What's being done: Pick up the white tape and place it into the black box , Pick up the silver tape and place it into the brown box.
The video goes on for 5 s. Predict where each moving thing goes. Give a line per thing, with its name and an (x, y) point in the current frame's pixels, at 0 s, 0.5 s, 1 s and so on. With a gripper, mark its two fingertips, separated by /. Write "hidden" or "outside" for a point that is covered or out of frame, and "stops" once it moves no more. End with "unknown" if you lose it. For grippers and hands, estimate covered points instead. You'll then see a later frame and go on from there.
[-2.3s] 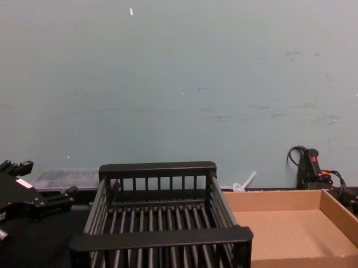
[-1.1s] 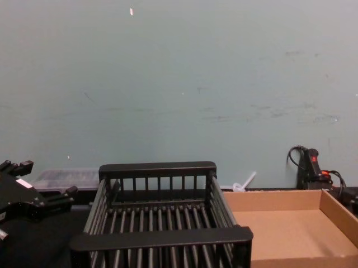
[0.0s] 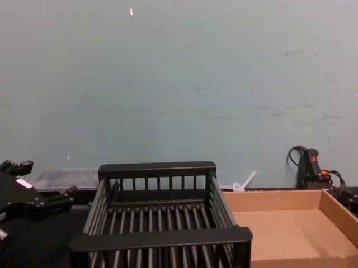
right gripper: (335, 193)/(357, 189) (334, 201)/(357, 194) (340, 228)/(357, 222) outside outside outside outside outside outside outside outside

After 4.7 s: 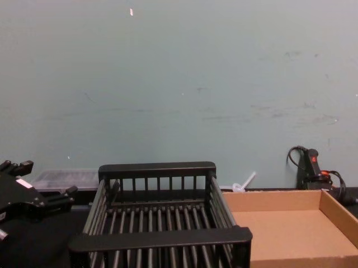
silver tape roll: hidden (356, 267) (345, 223) (319, 195) (308, 200) (297, 206) (288, 213) (289, 223) (290, 233) stops
right gripper: outside outside (347, 212)/(357, 205) (324, 184)/(335, 177) (313, 190)/(323, 184) (301, 196)/(311, 191) (290, 202)/(302, 195) (284, 203)/(307, 191) (277, 205)/(312, 188) (285, 209)/(320, 191) (292, 213)/(327, 195)

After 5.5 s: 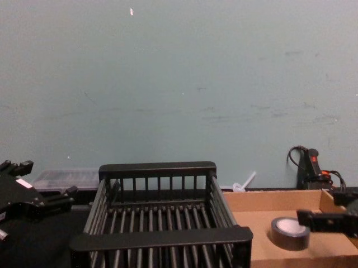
right gripper: (299, 218)/(335, 198) (305, 267)/(337, 240) (268, 267)/(292, 263) (243, 267)/(261, 267) outside outside outside outside outside outside outside

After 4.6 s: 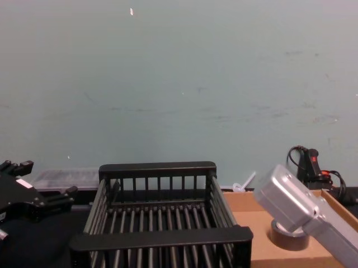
white tape roll: hidden hidden hidden (202, 244) (192, 201) (181, 179) (173, 185) (174, 206) (174, 226) (175, 234) (175, 234)
right gripper: outside outside outside (209, 219)/(215, 214) (202, 182)/(208, 176) (194, 165)/(200, 161) (186, 173)/(192, 170) (182, 177)/(196, 171) (178, 181)/(201, 172) (172, 184)/(213, 169) (176, 176)/(215, 161)

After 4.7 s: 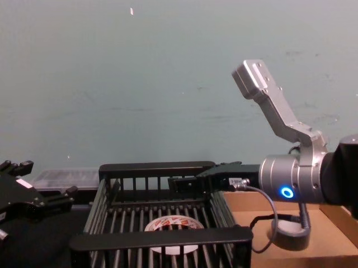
right gripper: (170, 184)/(216, 169) (181, 170)/(215, 155) (217, 174)/(254, 160) (254, 179)/(293, 165) (290, 184)/(332, 170) (294, 185)/(337, 172) (298, 186)/(341, 174) stops

